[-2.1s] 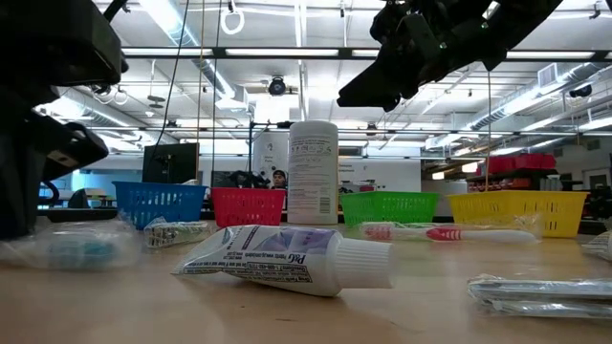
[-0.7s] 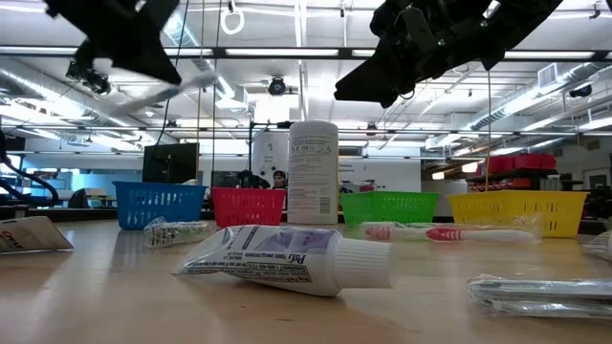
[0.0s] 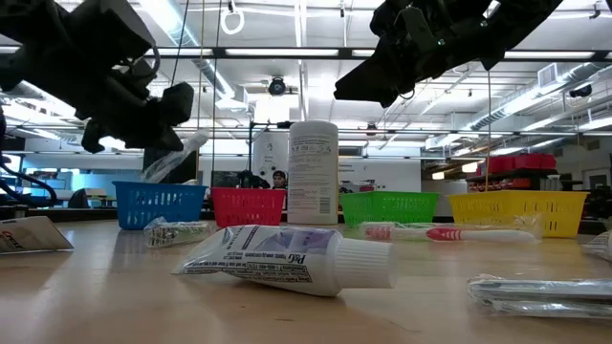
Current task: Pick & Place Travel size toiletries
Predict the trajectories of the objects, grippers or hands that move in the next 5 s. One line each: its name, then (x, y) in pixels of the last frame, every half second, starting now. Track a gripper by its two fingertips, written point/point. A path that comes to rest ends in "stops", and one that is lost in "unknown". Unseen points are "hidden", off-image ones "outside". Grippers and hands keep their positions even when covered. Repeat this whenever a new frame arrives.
wrapped blue-bristled toothbrush: (174, 159) (173, 178) (172, 193) stops
robot's left gripper: (182, 147)/(182, 147) (177, 177)/(180, 176) (172, 175)/(183, 173) (215, 147)/(223, 144) (197, 150)/(197, 141) (161, 129)/(153, 103) (157, 143)/(143, 132) (89, 189)/(70, 185) (54, 217)/(24, 226) (53, 216)/(21, 228) (74, 208)/(50, 220)
robot's right gripper: (336, 87)/(334, 95) (336, 87)/(334, 95) (336, 87)/(334, 95) (332, 119)/(332, 123) (319, 152)/(320, 157) (322, 152)/(321, 159) (321, 152)/(319, 157) (318, 150)/(318, 155) (316, 146)/(315, 150) stops

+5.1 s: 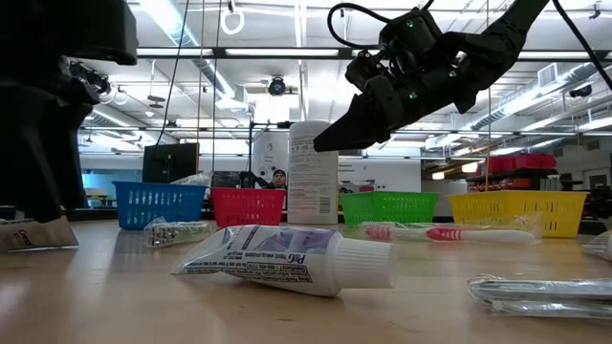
white toothpaste tube with red lettering: (18, 236) (17, 236) (17, 237) (16, 236) (10, 235) (9, 235) (11, 234) (11, 234) (42, 210) (151, 155) (234, 142)
robot's left gripper: (78, 206)/(55, 218) (102, 202)/(87, 214) (94, 219)/(76, 231) (67, 241)/(47, 256) (146, 189)/(146, 189) (113, 165)/(108, 166) (44, 206)/(8, 219) (44, 237)/(13, 257) (67, 234)/(66, 234) (212, 102)/(212, 102) (291, 130)/(291, 130)

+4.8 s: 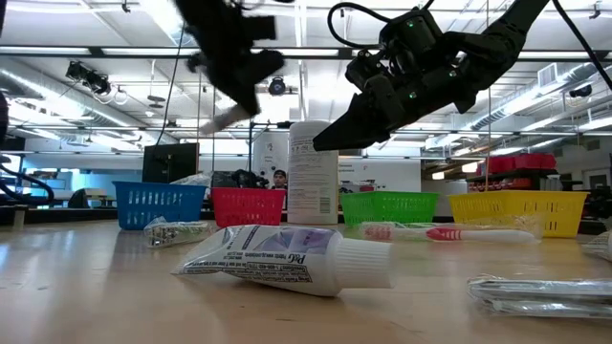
white toothpaste tube with red lettering: (228, 118) (243, 178) hidden hidden hidden hidden hidden hidden hidden hidden hidden
robot's left gripper: (255, 114)/(256, 114) (269, 168)/(271, 169) (253, 179)/(260, 181) (228, 98)/(233, 96) (204, 129)/(207, 126) (205, 141)/(206, 137) (205, 141)/(207, 136) (234, 107)/(238, 105) (247, 97)/(251, 96) (241, 106)/(247, 105) (240, 110)/(245, 109)
robot's right gripper: (314, 143)/(314, 148) (315, 145)/(315, 150) (314, 142)/(314, 147) (314, 140)/(314, 148) (353, 175)/(353, 178) (457, 127)/(423, 153) outside outside outside outside outside

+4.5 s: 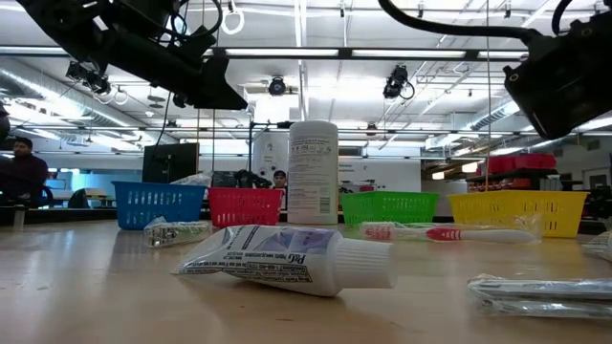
robot's left gripper: (241, 106)/(247, 105) (240, 110)/(245, 109) (242, 114)/(247, 112) (241, 119)/(245, 118) stops

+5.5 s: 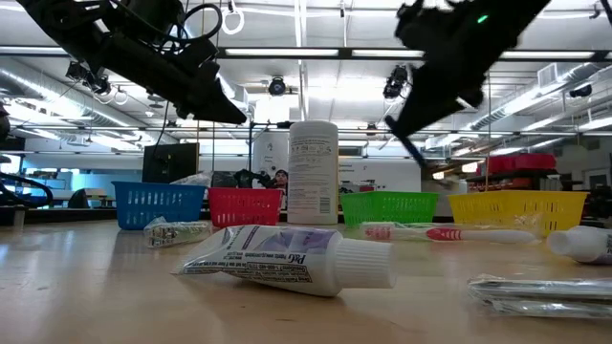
dark disposable razor: (410, 146) (379, 162) hidden hidden hidden hidden hidden hidden hidden hidden hidden
wrapped metal nail clipper: (553, 296) (553, 296) (553, 296) (553, 296) (553, 296) (553, 296) (553, 296) (553, 296) (552, 295) (546, 287) (490, 152)
robot's left gripper: (242, 121)/(246, 120) (242, 121)/(246, 120) (242, 121)/(246, 120) (242, 121)/(246, 119) (247, 119)/(250, 115) (249, 112)/(250, 104) (245, 103)/(245, 94) (240, 106)/(239, 98) (236, 111)/(235, 103) stops
robot's right gripper: (397, 134)/(400, 135) (363, 159)/(367, 160) (369, 192)/(373, 193) (366, 178)/(371, 179) (383, 116)/(380, 125) (390, 40)/(372, 66) outside (581, 156)/(524, 184) outside outside (473, 121)/(474, 122)

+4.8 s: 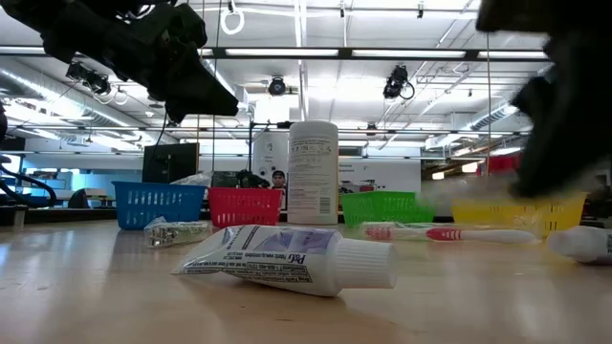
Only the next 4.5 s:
wrapped metal nail clipper: (499, 189) (475, 97) (518, 171) hidden hidden hidden hidden hidden hidden hidden
wrapped pink and white toothbrush: (447, 233) (447, 233) (447, 233) (447, 233) (447, 233) (447, 233) (447, 233) (447, 233) (390, 152) (334, 70)
robot's left gripper: (237, 112)/(237, 105) (247, 93)/(247, 87) (250, 86)/(250, 82) (251, 83)/(252, 80) (253, 90)/(254, 87) (252, 93)/(255, 88) (252, 94)/(255, 88) (252, 94)/(255, 88) (252, 93)/(255, 87) (255, 87)/(257, 81)
robot's right gripper: (526, 197)/(518, 198) (482, 98)/(485, 97) (529, 169)/(533, 166) (529, 216)/(533, 212) (516, 212)/(521, 208) (448, 167)/(454, 168) (430, 161)/(430, 166) (460, 239)/(455, 241) (440, 234)/(440, 234) (333, 76)/(333, 77)

